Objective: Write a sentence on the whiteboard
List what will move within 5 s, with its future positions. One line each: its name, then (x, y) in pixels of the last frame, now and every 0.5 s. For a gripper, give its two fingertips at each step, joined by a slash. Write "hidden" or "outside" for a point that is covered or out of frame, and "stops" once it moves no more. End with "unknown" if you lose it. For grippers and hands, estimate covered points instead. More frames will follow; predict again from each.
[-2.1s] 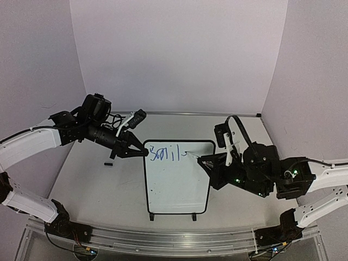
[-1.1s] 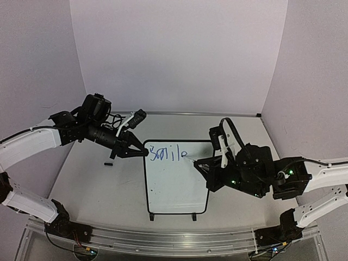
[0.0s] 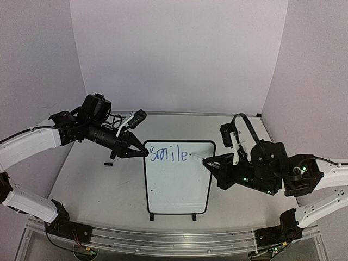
white marker with blue ink: (206, 161) (209, 161) (208, 164) (205, 168) (192, 172) (174, 177) (161, 180) (160, 177) (163, 178) (164, 183) (164, 188)
right gripper: (203, 163)/(206, 159) (207, 163)/(209, 159) (206, 167)/(208, 163) (204, 170)/(206, 166) (190, 174)/(192, 170) (172, 179)/(174, 175) (158, 181)/(161, 178) (158, 178)/(161, 174) (161, 179)/(164, 175) (162, 184)/(165, 180) (162, 188)/(165, 185)

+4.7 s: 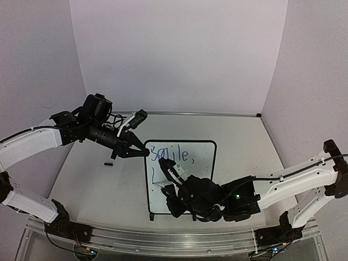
white marker with blue ink: (164, 189) (165, 187) (166, 184) (168, 184) (168, 188) (168, 185) (169, 179) (172, 176) (175, 175) (176, 176) (174, 178)
right gripper: (162, 190)/(164, 187) (163, 187)/(166, 184) (164, 184)/(167, 180) (166, 185)/(169, 181) (166, 189)/(169, 186) (166, 185)/(169, 182) (167, 180)/(170, 177) (169, 177)/(173, 173) (172, 176)/(175, 172) (173, 177)/(176, 173) (172, 179)/(175, 175)

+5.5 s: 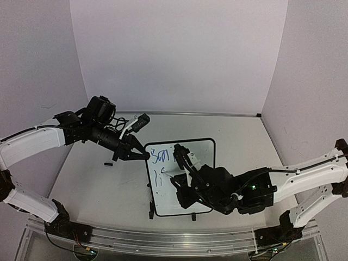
white marker with blue ink: (173, 179) (173, 187) (171, 194) (169, 194) (171, 189) (173, 186) (175, 187) (176, 185) (178, 183) (177, 185) (174, 187)
right gripper: (170, 180)/(173, 176) (170, 188)/(173, 184) (169, 195)/(171, 191) (166, 194)/(169, 191) (169, 189)/(172, 185) (171, 186)/(174, 182) (172, 187)/(175, 183) (174, 186)/(176, 182) (175, 184)/(178, 181) (175, 186)/(178, 183) (172, 187)/(175, 184)

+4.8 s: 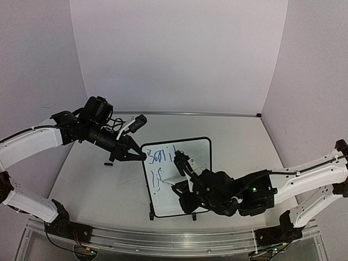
white marker with blue ink: (175, 188) (175, 185) (179, 183) (178, 180) (177, 180) (176, 182) (175, 187) (176, 190) stops
right gripper: (172, 188)/(175, 184) (173, 186)/(176, 182) (176, 183)/(180, 179) (176, 180)/(179, 177) (174, 181)/(178, 177) (174, 183)/(177, 179) (173, 187)/(176, 184) (173, 191)/(176, 187) (175, 190)/(177, 187) (175, 189)/(178, 185) (173, 191)/(176, 187)

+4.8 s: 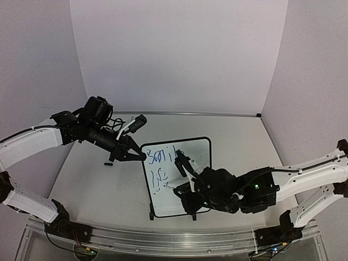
small black-framed whiteboard: (179, 177) (179, 177) (179, 177) (179, 177) (179, 177) (179, 177) (179, 177) (179, 177) (173, 170) (169, 166) (169, 165)
white marker with blue ink: (176, 190) (175, 190) (175, 189) (175, 187) (176, 184) (178, 178) (183, 177) (188, 182) (187, 182) (188, 177) (187, 167)
left gripper: (146, 155)/(145, 159) (146, 155)/(145, 159) (146, 155)/(145, 159) (146, 155)/(145, 158) (146, 154)/(145, 158) (146, 154)/(145, 158) (146, 154)/(145, 158) (146, 154)/(145, 158) (140, 150)/(140, 153) (137, 147)/(136, 150) (136, 147)/(136, 150)
right gripper: (173, 191)/(176, 188) (173, 191)/(176, 187) (172, 189)/(175, 186) (172, 187)/(175, 183) (173, 184)/(176, 180) (176, 180)/(179, 175) (180, 179)/(183, 175) (185, 183)/(188, 179) (184, 183)/(187, 179) (185, 178)/(188, 175) (184, 169)/(187, 164)

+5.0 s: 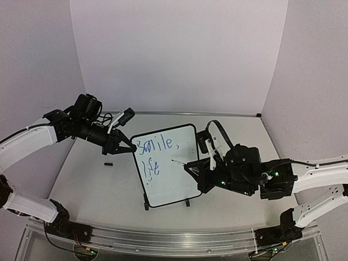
white marker with blue ink: (186, 166) (182, 168) (182, 168) (182, 171) (182, 174) (183, 170) (182, 169) (182, 167) (182, 168) (185, 167) (188, 166)
right gripper: (184, 168)/(186, 164) (180, 170)/(182, 166) (180, 169)/(182, 165) (180, 172)/(182, 169) (179, 176)/(182, 172) (180, 171)/(182, 168) (179, 170)/(181, 166) (180, 168)/(182, 164) (180, 170)/(182, 166) (182, 169)/(185, 165) (186, 168)/(188, 164)

